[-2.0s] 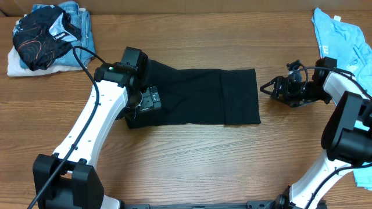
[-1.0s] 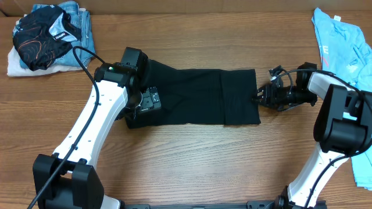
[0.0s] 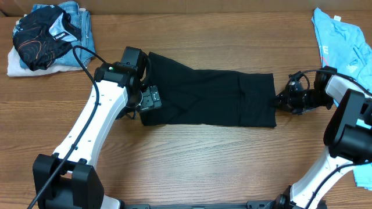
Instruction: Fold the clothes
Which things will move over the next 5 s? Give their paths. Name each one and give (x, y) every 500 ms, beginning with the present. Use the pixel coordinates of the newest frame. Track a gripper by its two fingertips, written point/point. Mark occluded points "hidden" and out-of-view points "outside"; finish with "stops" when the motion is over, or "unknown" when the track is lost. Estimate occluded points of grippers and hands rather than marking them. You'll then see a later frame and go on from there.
black garment: (206, 95) (208, 94) (204, 94) (197, 94) stops
robot's right gripper: (269, 103)/(269, 103) (269, 94)/(269, 94) (239, 96)/(240, 96) (216, 97)/(224, 97) (226, 89)/(234, 90) (223, 111)/(224, 111) (210, 125)/(210, 125) (211, 74)/(214, 75) (210, 78)/(212, 78) (225, 72)/(227, 73) (232, 75)/(236, 77)

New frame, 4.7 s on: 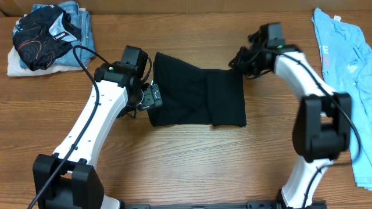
black garment: (196, 94) (196, 94) (196, 94) (196, 94) (196, 94) (196, 94) (196, 94) (196, 94) (197, 95) (197, 95) (185, 98)
robot's left gripper: (127, 111)/(155, 102) (127, 111)/(155, 102) (128, 112)/(156, 103) (130, 107)/(158, 100) (131, 103)/(155, 95) (144, 91)/(162, 83) (143, 88)/(161, 82) (148, 85)/(165, 79) (158, 89)/(173, 82) (167, 93)/(177, 89) (162, 99)/(162, 99)
robot's right gripper: (231, 64)/(234, 65) (221, 95)/(225, 96) (216, 119)/(220, 121) (210, 91)/(229, 99) (225, 93)/(250, 103) (230, 96)/(257, 105) stops

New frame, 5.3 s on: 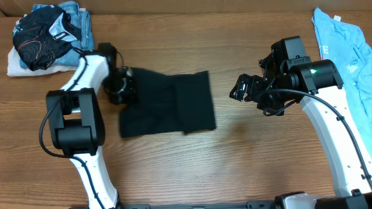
black garment: (167, 103) (150, 100) (164, 104) (176, 106) (181, 107) (184, 107) (182, 107) (183, 108) (196, 113) (195, 114) (171, 107)
robot's left gripper: (135, 102)/(135, 102) (122, 88)/(122, 88) (152, 90)/(152, 90) (176, 90)/(177, 90) (182, 97)/(182, 97) (186, 101)/(187, 101) (170, 94)/(170, 94) (149, 86)/(150, 86) (195, 100)/(196, 100) (194, 111)/(194, 111) (148, 92)/(148, 92)
robot's right gripper: (231, 97)/(258, 107) (230, 96)/(257, 105) (230, 96)/(257, 105) (230, 96)/(257, 105) (247, 89)/(275, 100) (264, 88)/(289, 101) (261, 93)/(286, 107) (261, 94)/(286, 107) (261, 94)/(285, 107) (262, 93)/(286, 107) (271, 93)/(294, 109)

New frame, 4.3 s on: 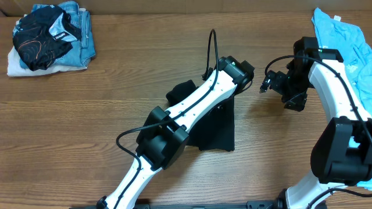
black garment: (204, 116) (180, 110) (157, 104) (133, 98) (154, 98) (174, 98) (183, 99) stops
robot's left gripper: (198, 110)/(198, 110) (169, 100)/(169, 100) (109, 80)/(110, 80) (132, 77)/(134, 77) (160, 89)/(161, 89) (171, 87)/(171, 87) (188, 100)/(195, 101) (175, 83)/(203, 85) (104, 61)/(132, 47) (88, 81)/(113, 65) (92, 96)/(117, 82)
robot's right gripper: (260, 93)/(285, 107) (271, 93)/(294, 109) (271, 93)/(294, 109) (268, 92)/(291, 108) (268, 92)/(290, 108) (267, 90)/(290, 105) (267, 90)/(290, 105) (267, 89)/(289, 104) (245, 95)/(269, 108) (174, 111)/(202, 113) (153, 108)/(180, 101)

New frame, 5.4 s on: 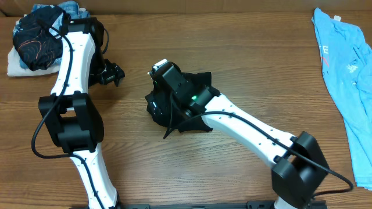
black garment: (181, 100) (181, 100) (181, 100) (186, 101) (195, 103) (204, 101) (204, 102) (204, 102) (204, 103) (204, 103) (205, 100)
robot's right gripper: (153, 101)/(177, 86) (151, 109)/(168, 95) (168, 101)/(168, 101) (190, 100)/(190, 100) (211, 105)/(212, 105) (227, 107)/(244, 107) (221, 92)/(250, 95) (175, 96)/(203, 97) (158, 105)/(181, 112) (162, 101)/(181, 107) (184, 91)/(184, 91)

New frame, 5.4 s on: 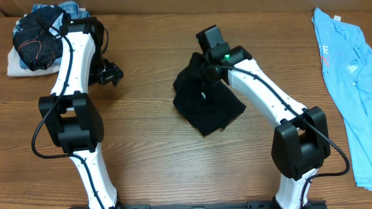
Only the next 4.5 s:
black garment: (207, 98) (214, 95) (221, 93) (221, 93) (221, 93) (221, 93) (221, 94) (227, 96) (236, 99) (238, 99)
robot's right gripper: (196, 71)/(197, 71) (220, 62)/(222, 63) (247, 73)/(260, 77) (247, 83)/(271, 92) (209, 87)/(235, 93) (209, 99)/(231, 97) (219, 98)/(220, 98) (236, 112)/(236, 112) (260, 120)/(266, 122) (258, 89)/(286, 102)

